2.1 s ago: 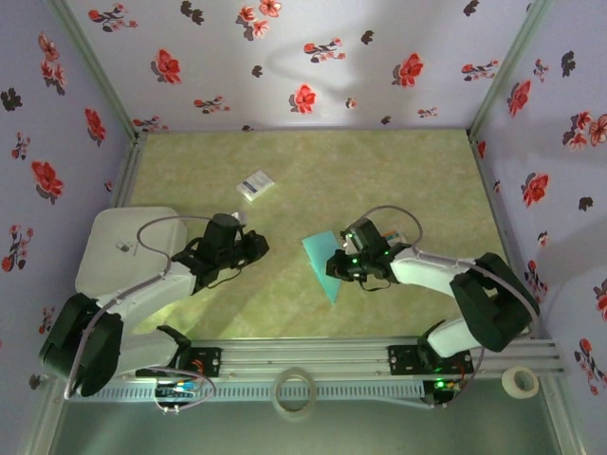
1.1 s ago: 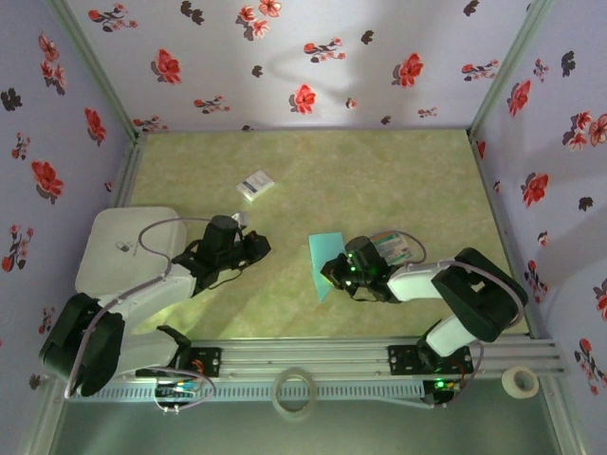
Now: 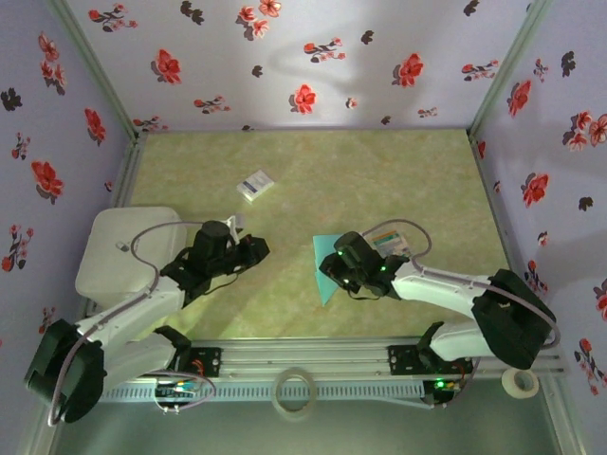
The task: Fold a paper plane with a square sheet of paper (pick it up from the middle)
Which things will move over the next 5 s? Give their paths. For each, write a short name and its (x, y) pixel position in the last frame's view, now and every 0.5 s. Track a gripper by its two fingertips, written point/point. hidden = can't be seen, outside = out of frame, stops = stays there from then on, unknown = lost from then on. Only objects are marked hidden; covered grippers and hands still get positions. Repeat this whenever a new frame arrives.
robot's left gripper: (270, 247)/(270, 246) (267, 253)/(268, 253) (263, 252)/(264, 251) (260, 246)/(261, 245) (261, 246)/(263, 245) (263, 245)/(265, 244) (278, 248)/(278, 248) (326, 246)/(327, 246) (328, 254)/(328, 254) (319, 255)/(319, 255) (319, 254)/(319, 254)
robot's right gripper: (324, 267)/(332, 273) (329, 263)/(336, 269) (330, 262)/(339, 267) (341, 260)/(347, 263) (333, 271)/(335, 272) (331, 273)/(331, 273) (331, 255)/(335, 259) (351, 264)/(356, 268) (347, 264)/(353, 269) (341, 267)/(349, 274) (335, 263)/(344, 270)

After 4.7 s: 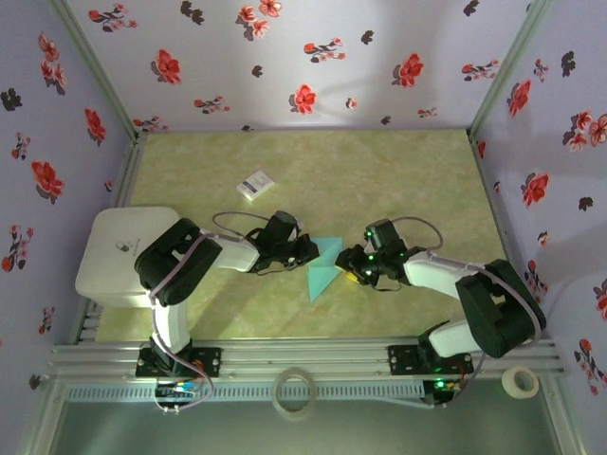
robot's left gripper: (319, 254)/(319, 254) (319, 255)/(319, 254) (319, 255)/(319, 255) (319, 255)/(319, 255) (317, 247)/(321, 244) (319, 254)/(320, 253) (319, 261)/(319, 261) (318, 262)/(319, 261) (316, 260)/(325, 261) (317, 273)/(331, 280) (310, 275)/(320, 281)
robot's right gripper: (337, 265)/(346, 272) (334, 254)/(341, 262) (331, 244)/(337, 250) (329, 243)/(331, 245) (334, 248)/(335, 249) (339, 255)/(339, 256) (333, 252)/(336, 255) (334, 251)/(334, 252) (337, 248)/(337, 249) stops

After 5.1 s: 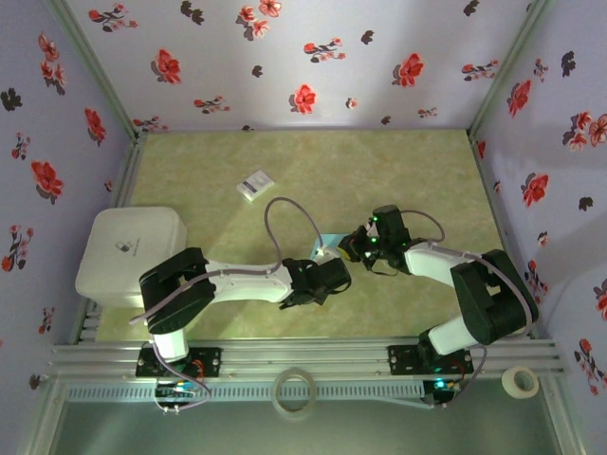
turquoise folded paper: (322, 260) (322, 260) (322, 259) (322, 258) (321, 257) (322, 256) (331, 255) (338, 255) (341, 256) (333, 256) (328, 254)
robot's left gripper: (310, 275)/(320, 281) (310, 274)/(320, 280) (311, 275)/(319, 280) (313, 277)/(316, 278) (315, 277)/(315, 277) (317, 276)/(317, 276) (327, 276)/(327, 276) (333, 276)/(334, 276) (338, 276)/(338, 276) (332, 277)/(332, 277) (322, 273)/(322, 273)
robot's right gripper: (338, 248)/(339, 248) (338, 248)/(339, 248) (338, 248)/(339, 248) (338, 247)/(339, 248) (351, 237)/(359, 246) (356, 241)/(364, 250) (352, 243)/(358, 251) (343, 251)/(345, 253) (340, 255)/(342, 256) (353, 254)/(355, 256) (348, 256)/(351, 259)

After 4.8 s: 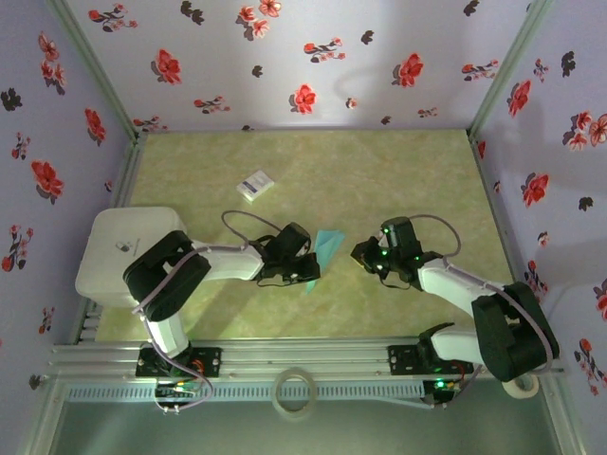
robot's left gripper: (318, 275)/(318, 275) (326, 273)/(326, 273) (327, 275)/(328, 275) (327, 276)/(329, 275) (326, 276)/(331, 276) (323, 277)/(327, 277) (325, 277)/(325, 277) (328, 274)/(328, 274) (331, 274)/(331, 274) (329, 272)/(329, 272) (326, 269)/(326, 269)
robot's right gripper: (352, 254)/(355, 257) (342, 257)/(345, 259) (332, 250)/(334, 252) (333, 249)/(335, 251) (338, 248)/(339, 250) (339, 248)/(341, 249) (341, 246)/(344, 249) (348, 249)/(351, 252) (338, 253)/(338, 253) (346, 241)/(353, 248) (346, 239)/(356, 252)

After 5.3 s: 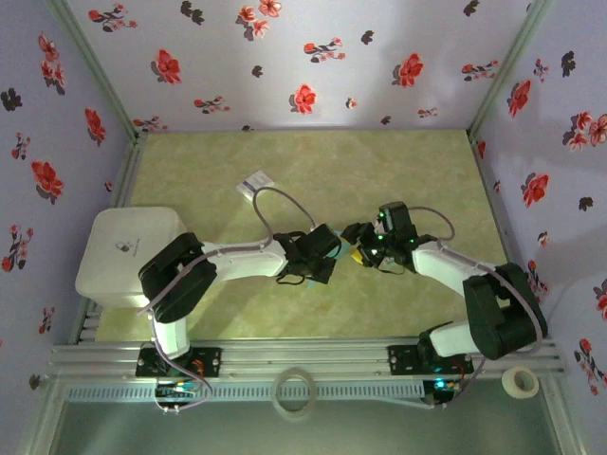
robot's right gripper: (342, 238)/(351, 252) (338, 243)/(342, 250) stops

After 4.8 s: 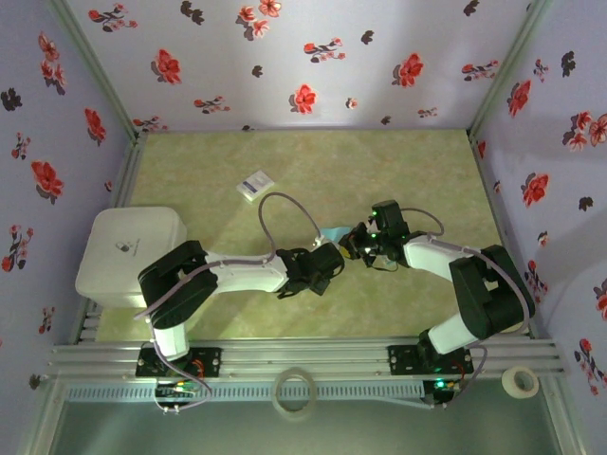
robot's left gripper: (317, 271)/(319, 272) (319, 272)/(319, 272) (322, 272)/(322, 272) (330, 272)/(330, 272) stops
robot's right gripper: (338, 247)/(338, 247) (338, 247)/(338, 247) (343, 242)/(350, 251) (345, 244)/(350, 249) (340, 248)/(341, 249) (339, 246)/(339, 247) stops

